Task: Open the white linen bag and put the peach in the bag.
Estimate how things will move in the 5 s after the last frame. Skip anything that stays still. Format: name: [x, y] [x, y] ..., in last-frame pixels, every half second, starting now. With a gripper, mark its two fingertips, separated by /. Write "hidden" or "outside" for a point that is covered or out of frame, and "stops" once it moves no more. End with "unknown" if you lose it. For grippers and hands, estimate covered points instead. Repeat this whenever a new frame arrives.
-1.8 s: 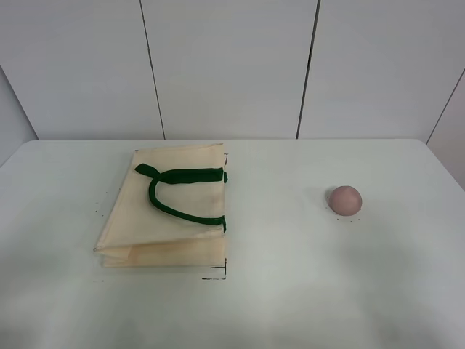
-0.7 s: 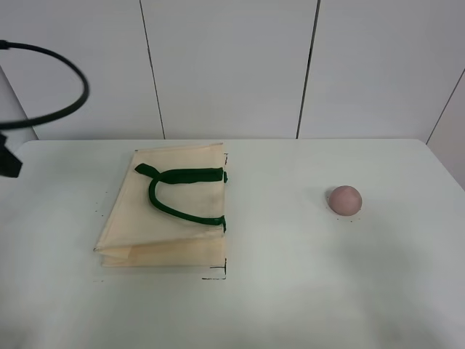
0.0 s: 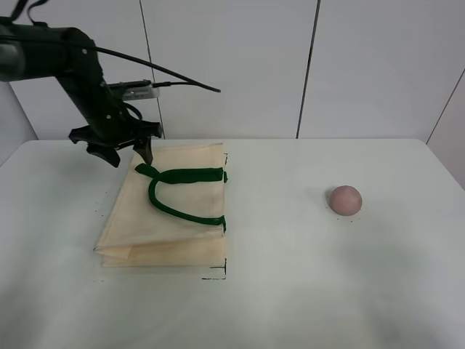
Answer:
white linen bag with green handles: [169, 207] [169, 207] [169, 206] [169, 206] [168, 201] [165, 189] [164, 182] stops
pink peach: [345, 201] [345, 201] [345, 201] [345, 201] [345, 201] [345, 201] [345, 201] [345, 201] [347, 200] [350, 200] [347, 186]
left gripper: [117, 167]/[150, 164] [135, 191]/[165, 190] [146, 193]/[168, 192] [152, 178]/[161, 178] [157, 123]/[162, 123] [139, 73]/[144, 73] [132, 55]/[137, 55] stops
right gripper: outside outside outside outside outside outside [407, 182]/[449, 186] [349, 178]/[393, 174] [327, 192]/[370, 186] [325, 205]/[365, 201] [334, 187]/[359, 182]

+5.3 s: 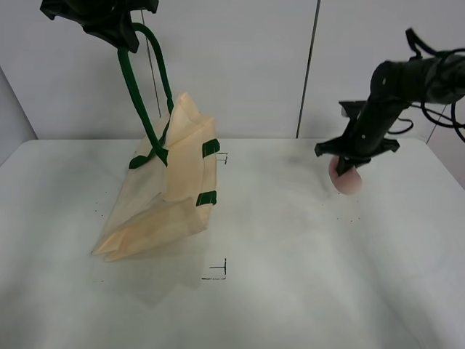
white linen bag with green handles: [164, 180] [169, 174] [169, 174] [170, 175] [172, 176] [173, 176] [173, 176] [173, 176] [173, 176] [173, 176] [177, 190]
pink peach: [345, 175] [247, 104] [199, 149] [180, 168] [167, 182] [163, 187] [163, 187] [163, 187] [163, 187] [163, 187] hidden
left gripper: [131, 52]/[137, 52] [125, 40]/[131, 40] [125, 40]/[131, 40] [125, 40]/[131, 40] [125, 40]/[131, 40] [125, 40]/[131, 40] [125, 40]/[131, 40] [125, 40]/[131, 40] [125, 40]/[131, 40] [125, 40]/[131, 40] [136, 87]/[142, 87]
right gripper: [339, 174]/[353, 167] [241, 104]/[249, 95] [193, 149]/[202, 139] [206, 150]/[228, 141] [231, 143]/[268, 134] [287, 134]/[330, 129] [327, 132]/[372, 132] [379, 196]/[419, 194] [430, 266]/[464, 262] outside outside

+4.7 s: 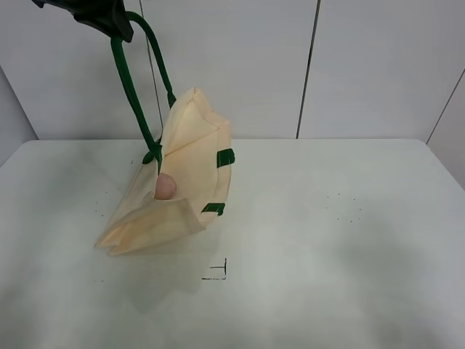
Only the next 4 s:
white linen bag with green handles: [173, 176] [180, 197] [181, 203] stops
left gripper: [125, 41]/[131, 41] [142, 113]/[148, 113] [144, 165]/[166, 165] [118, 159]/[152, 161] outside outside outside outside outside

